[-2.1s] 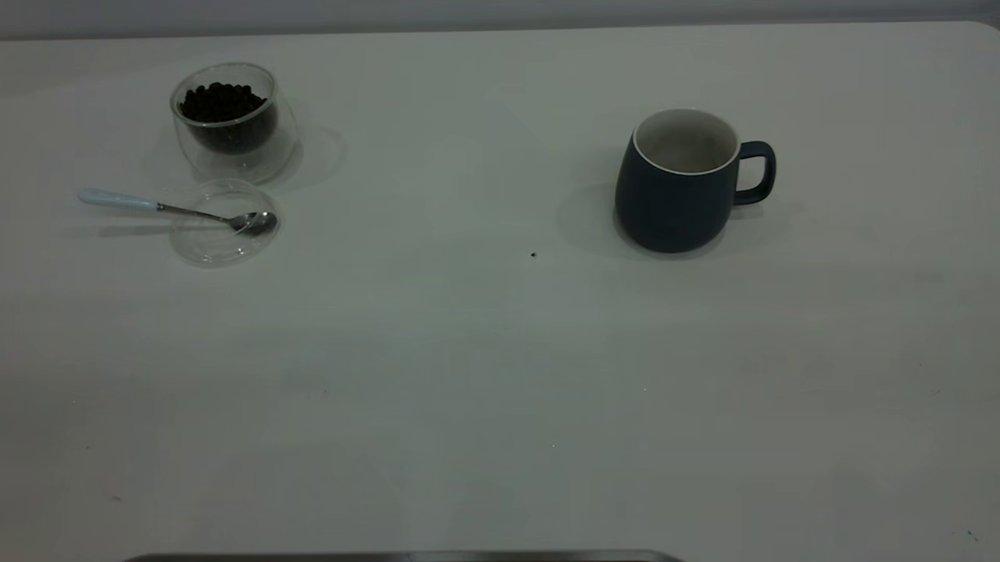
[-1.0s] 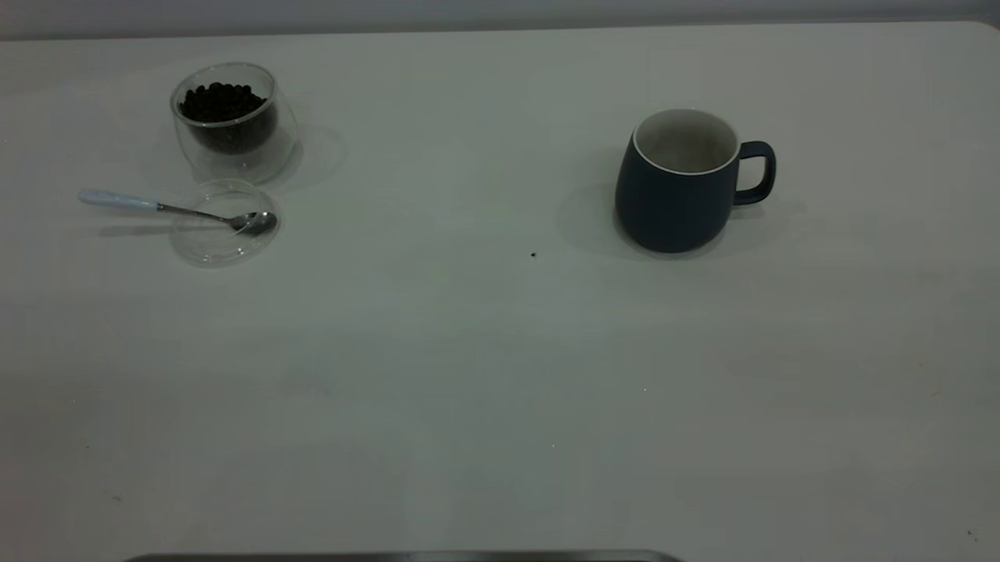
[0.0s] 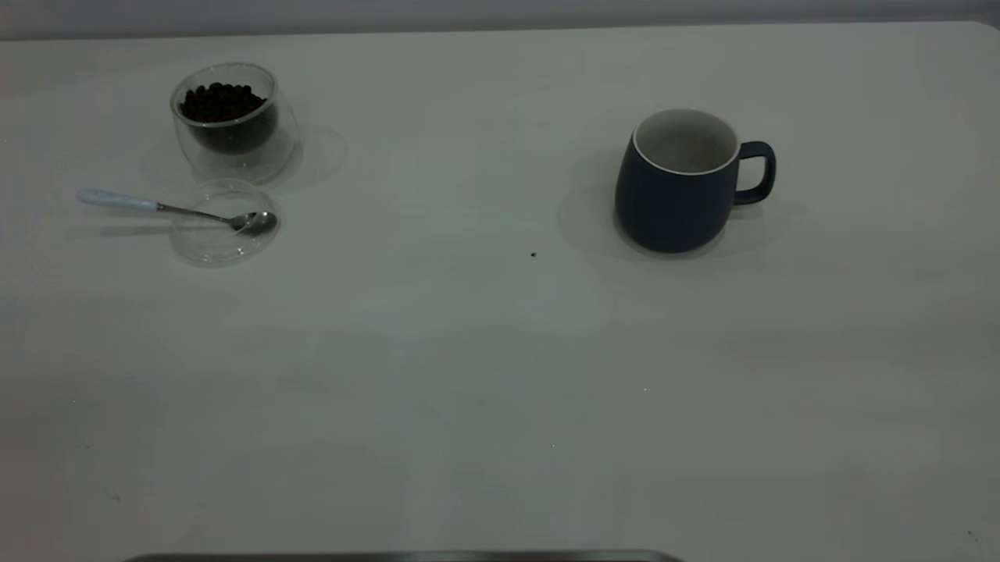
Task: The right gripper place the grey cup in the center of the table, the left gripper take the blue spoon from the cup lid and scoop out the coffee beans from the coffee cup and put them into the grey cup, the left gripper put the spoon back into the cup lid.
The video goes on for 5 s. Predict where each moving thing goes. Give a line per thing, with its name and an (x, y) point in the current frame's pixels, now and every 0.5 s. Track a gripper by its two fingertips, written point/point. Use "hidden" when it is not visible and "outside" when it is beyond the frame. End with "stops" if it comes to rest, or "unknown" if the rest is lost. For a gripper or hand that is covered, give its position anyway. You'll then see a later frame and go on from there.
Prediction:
dark grey mug: (689, 180) (689, 180) (689, 180) (689, 180) (685, 180) (661, 185) (638, 188) (609, 192) (554, 184) (487, 182) (467, 180)
robot's right gripper: outside outside outside (829, 130)/(833, 96) (782, 144)/(786, 114) (765, 160)/(768, 131) (732, 184)/(732, 155) (671, 204)/(673, 175) (610, 184)/(614, 155) (537, 187)/(543, 159) (574, 155)/(582, 128)

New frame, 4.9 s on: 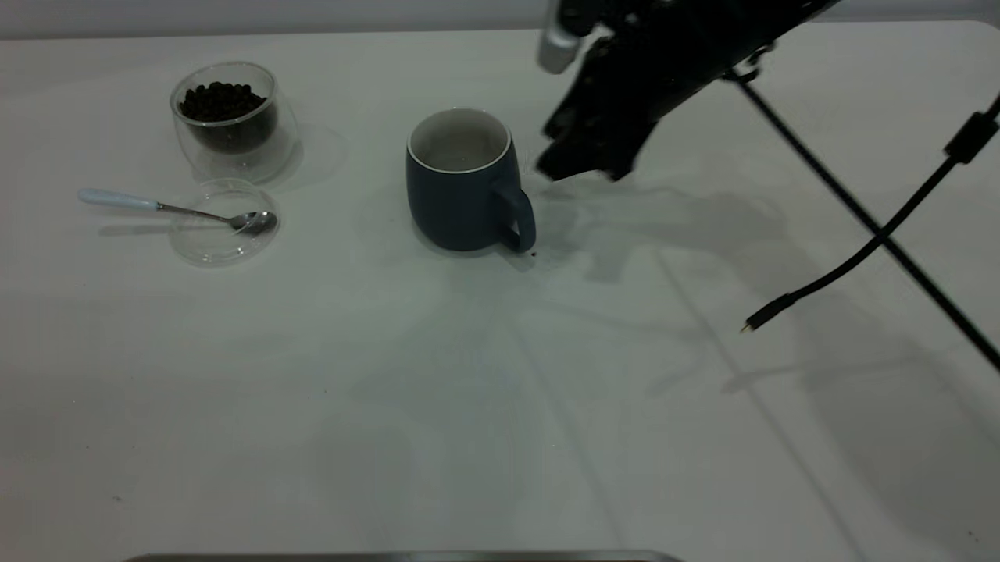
robot's right gripper: (548, 166)/(556, 138) outside outside outside outside outside outside outside stops

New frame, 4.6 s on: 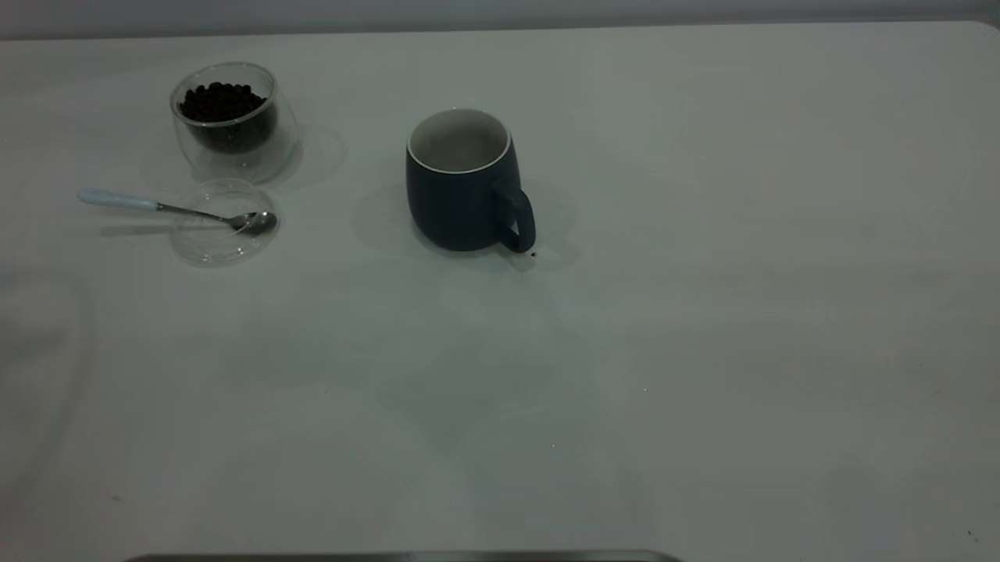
robot's left gripper: outside outside outside outside outside outside (1, 164)/(41, 141) (45, 168)/(74, 148) (87, 192)/(111, 171) (102, 199)/(125, 177) (117, 197)/(138, 173)

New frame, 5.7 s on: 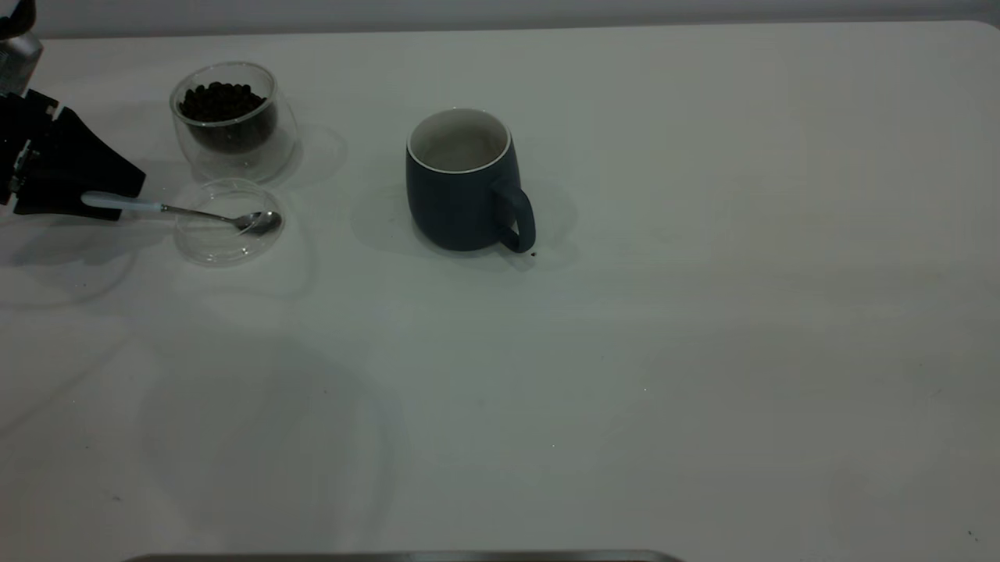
blue-handled spoon: (184, 212) (184, 212) (186, 212) (189, 206) (181, 177) (150, 94) (137, 42) (155, 81) (160, 101) (152, 98) (144, 96)
robot's left gripper: (119, 203)/(139, 178) (126, 221)/(147, 195) (130, 211)/(149, 185) (139, 201)/(146, 189) (128, 163)/(131, 156) (85, 72)/(88, 64) (67, 11)/(70, 3) (114, 82)/(117, 74) (125, 96)/(128, 87) (131, 88)/(133, 79) (106, 84)/(108, 74)

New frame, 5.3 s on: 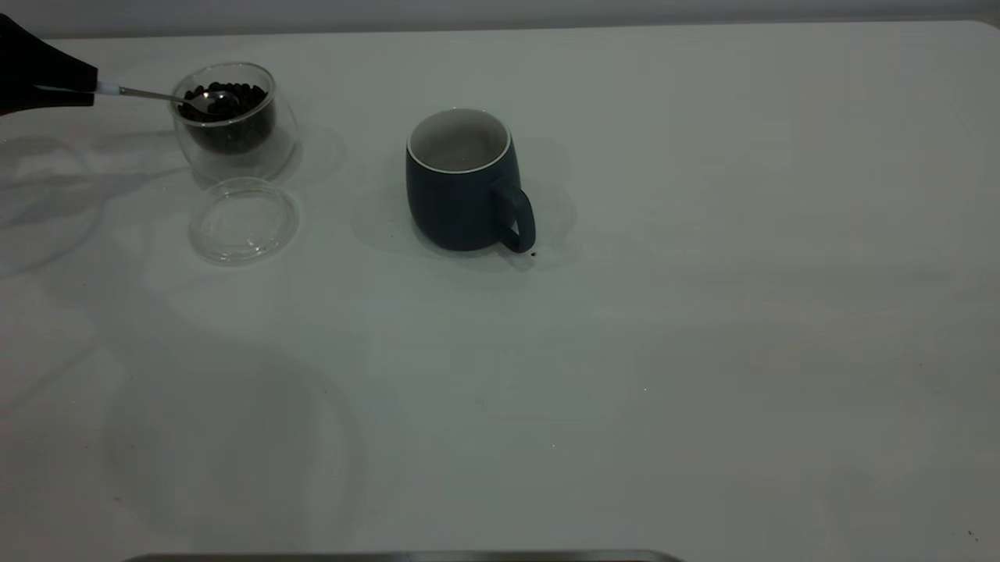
blue-handled spoon: (139, 95) (139, 91) (139, 87) (139, 84) (136, 86) (178, 70) (219, 70) (270, 61) (325, 57) (347, 41) (358, 62)
robot's left gripper: (89, 85)/(90, 75) (90, 88)/(92, 77) (92, 76)/(93, 64) (92, 77)/(93, 64) (89, 77)/(91, 65) (130, 61)/(132, 49) (176, 60)/(179, 47) (226, 48)/(228, 36) (282, 44)/(285, 32) (298, 13)/outside (330, 51)/(335, 39)

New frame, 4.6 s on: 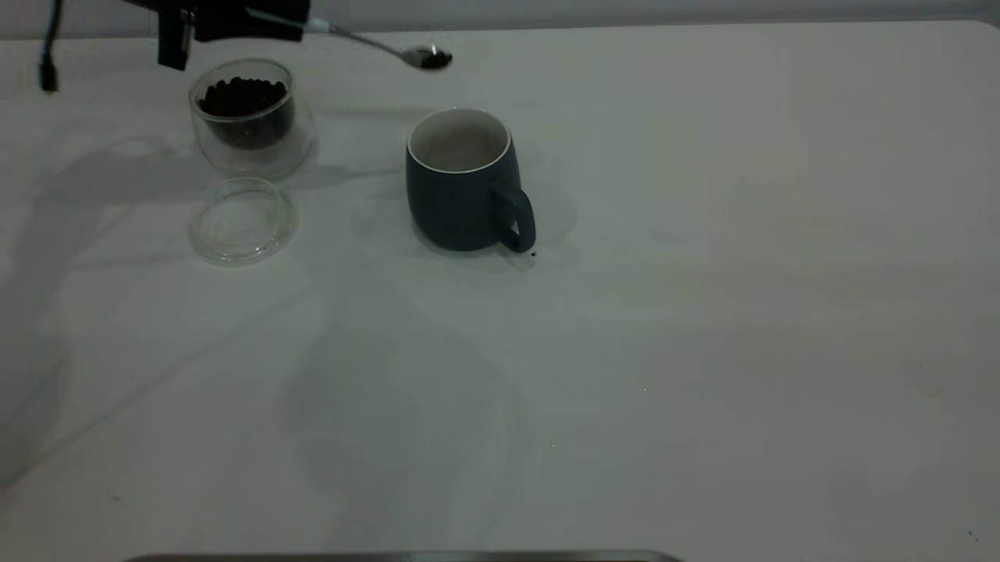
blue-handled spoon: (350, 37) (360, 68) (368, 90) (372, 81) (375, 72) hidden (136, 32) (87, 139) (153, 183) (189, 199) (208, 209)
robot's left gripper: (305, 25)/(309, 13) (326, 60)/(331, 49) (323, 67)/(327, 59) (330, 53)/(331, 49) (278, 16)/(281, 10) outside outside outside/(2, 95) (98, 170)/(102, 162) (138, 189)/(142, 181) (162, 208)/(166, 199)

